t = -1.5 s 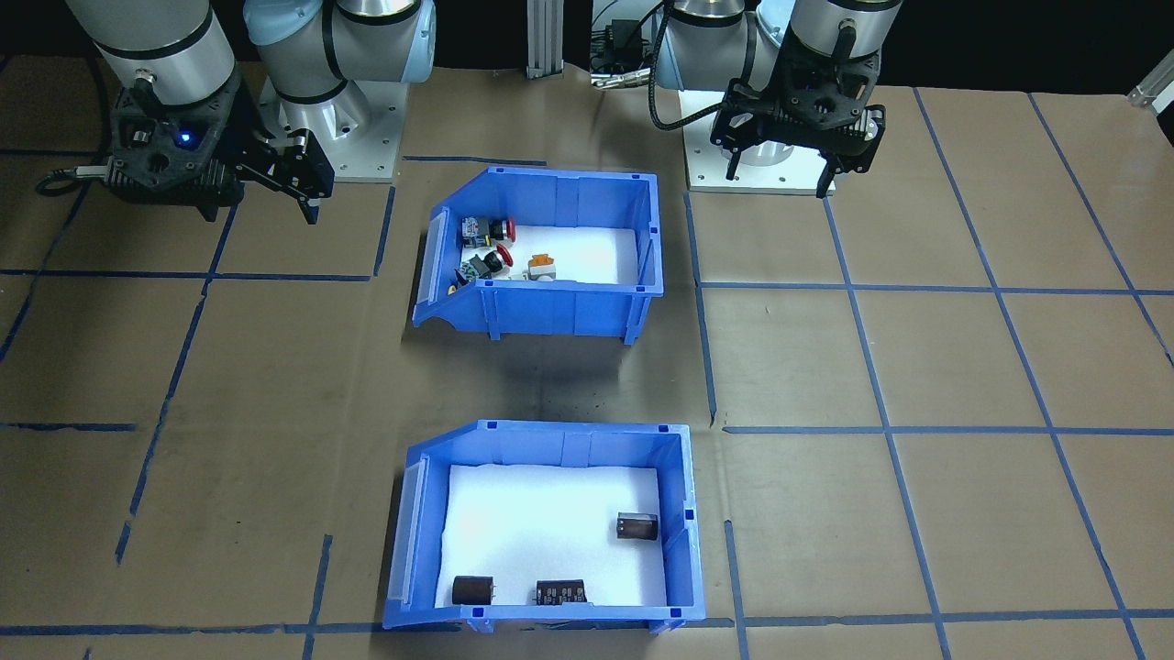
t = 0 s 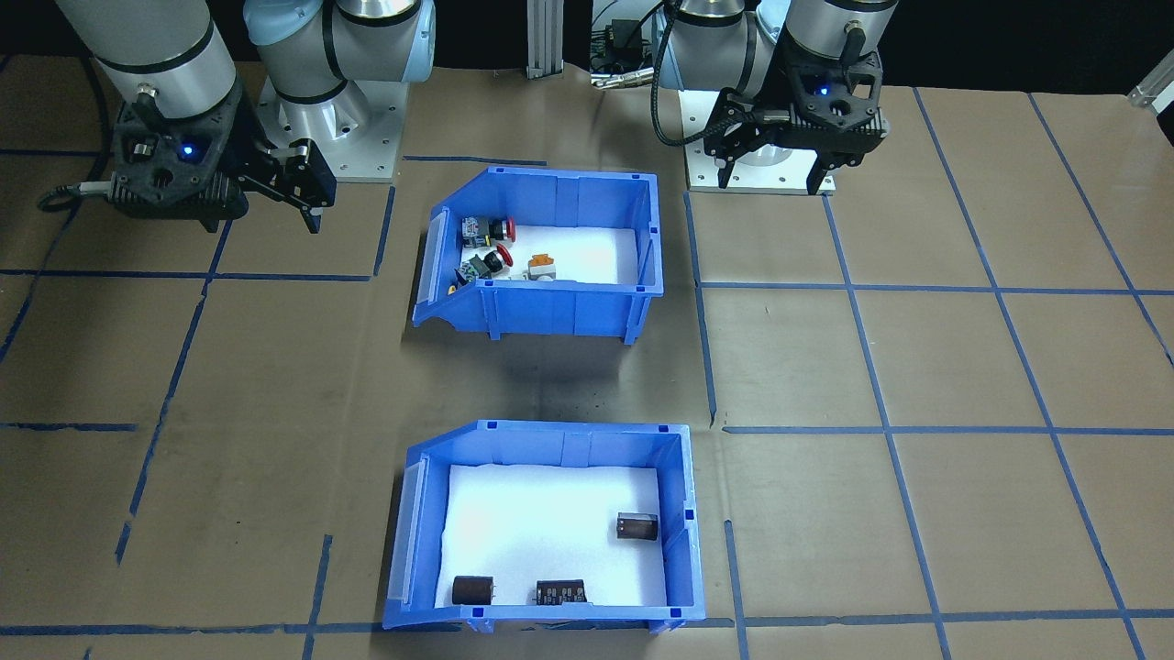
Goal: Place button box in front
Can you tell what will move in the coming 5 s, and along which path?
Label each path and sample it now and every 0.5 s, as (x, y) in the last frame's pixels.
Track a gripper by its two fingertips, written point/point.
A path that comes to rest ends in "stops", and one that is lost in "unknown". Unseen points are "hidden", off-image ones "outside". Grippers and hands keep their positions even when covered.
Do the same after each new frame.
blue bin with push buttons: (543, 253) (543, 253) (543, 253) (543, 253) (543, 253) (543, 253) (542, 253) (541, 253) (545, 271) (555, 314) (564, 357)
blue bin with black capacitors: (545, 524) (545, 524) (545, 524) (545, 524) (545, 524) (545, 524) (543, 523) (542, 521) (481, 523) (341, 527) (201, 532)
left gripper: (211, 229)/(314, 231) (249, 299)/(337, 284) (287, 368)/(359, 336) (385, 406)/(434, 373) (494, 438)/(519, 407) (589, 466)/(592, 437) (587, 464)/(590, 442) (586, 463)/(588, 448) (523, 463)/(526, 451) (380, 464)/(384, 452) (237, 465)/(242, 453)
right gripper: (723, 185)/(813, 193) (684, 194)/(744, 187) (645, 204)/(675, 181) (622, 201)/(641, 175) (603, 197)/(614, 170) (586, 192)/(590, 166) (580, 189)/(583, 170) (574, 187)/(576, 174) (573, 203)/(575, 194) (578, 245)/(581, 235) (584, 287)/(587, 277)

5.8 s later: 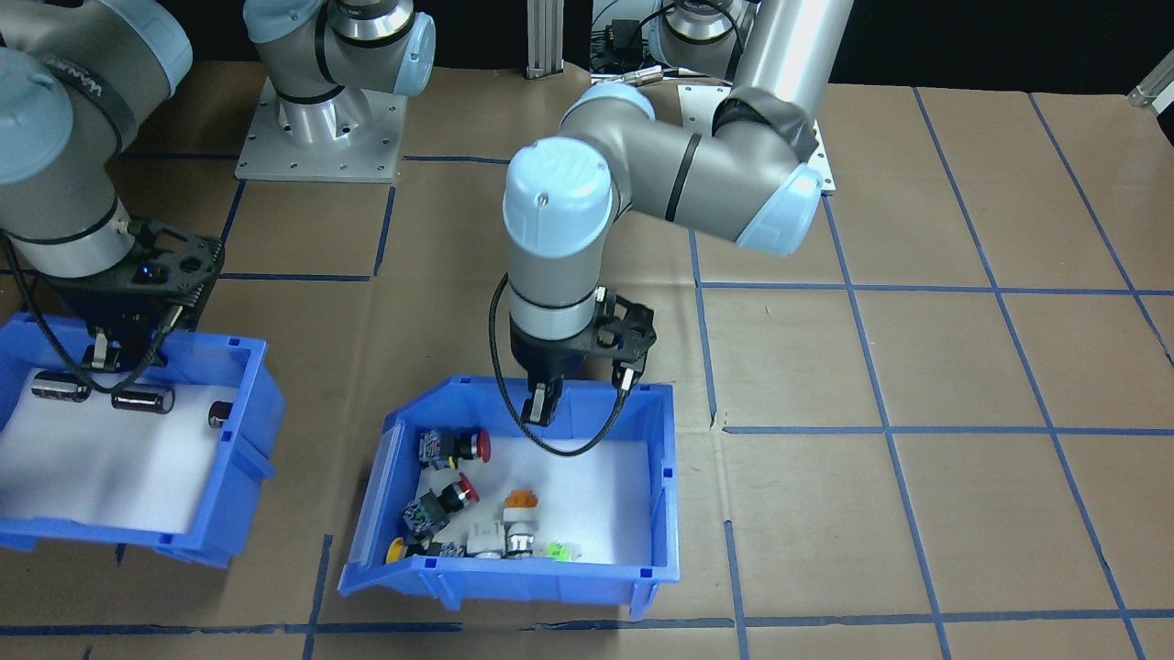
blue bin with push buttons: (521, 495) (515, 519) (510, 541) stops
blue bin with black capacitors: (121, 438) (146, 404) (170, 372) (182, 352) (194, 333) (243, 313) (310, 293) (375, 292) (440, 290) (467, 292) (471, 295)
left gripper: (106, 368)/(114, 359) (136, 333)/(143, 323) (165, 298)/(171, 289) (183, 278)/(189, 270) (201, 258)/(207, 250) (259, 240)/(263, 232) (336, 224)/(337, 215) (401, 227)/(402, 218) (467, 230)/(467, 221) (492, 231)/(493, 221) (493, 231)/(494, 219)
right gripper: (537, 422)/(541, 411) (530, 449)/(534, 436) (525, 468)/(531, 453) (542, 426)/(552, 405) (559, 384)/(573, 357) (638, 282)/(680, 252) (741, 159)/(820, 127) (731, 150)/(813, 134) (721, 141)/(806, 142) (727, 154)/(815, 161) (742, 181)/(833, 186)

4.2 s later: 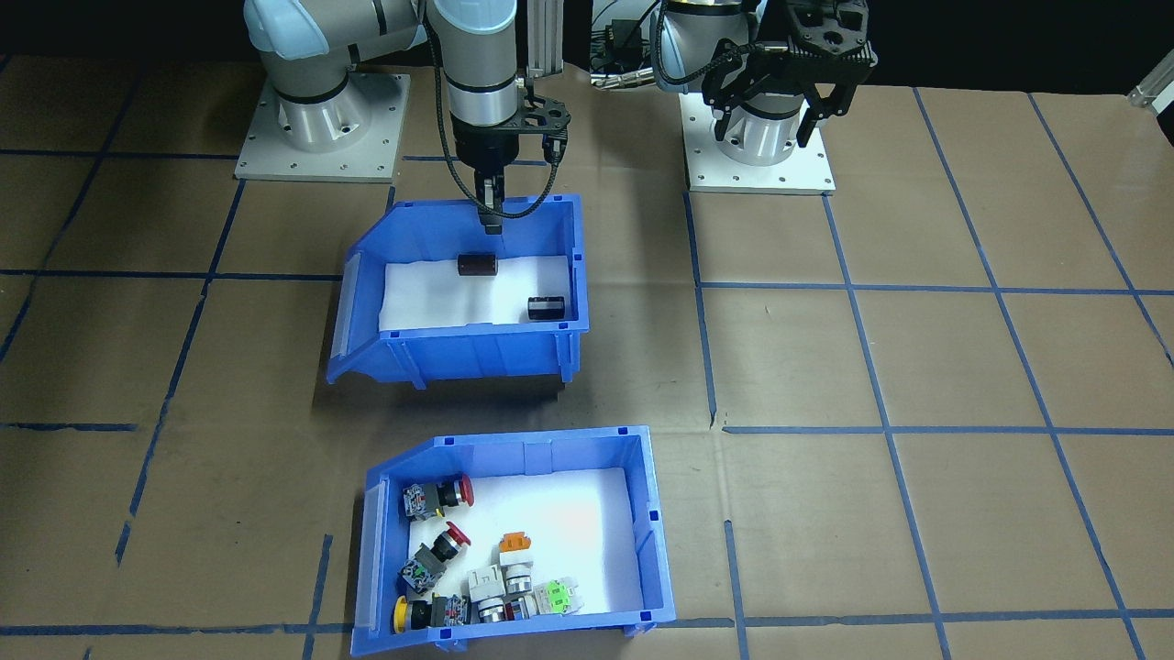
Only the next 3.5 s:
left gripper: (492, 231)/(492, 222) (492, 231)/(493, 220) (493, 231)/(495, 219) (438, 240)/(460, 219) (339, 255)/(397, 219) (268, 261)/(351, 225) (238, 254)/(328, 237) (207, 248)/(306, 249)
right gripper: (717, 137)/(803, 145) (732, 165)/(822, 170) (747, 192)/(840, 196) (753, 206)/(847, 210) (753, 211)/(845, 215) stops

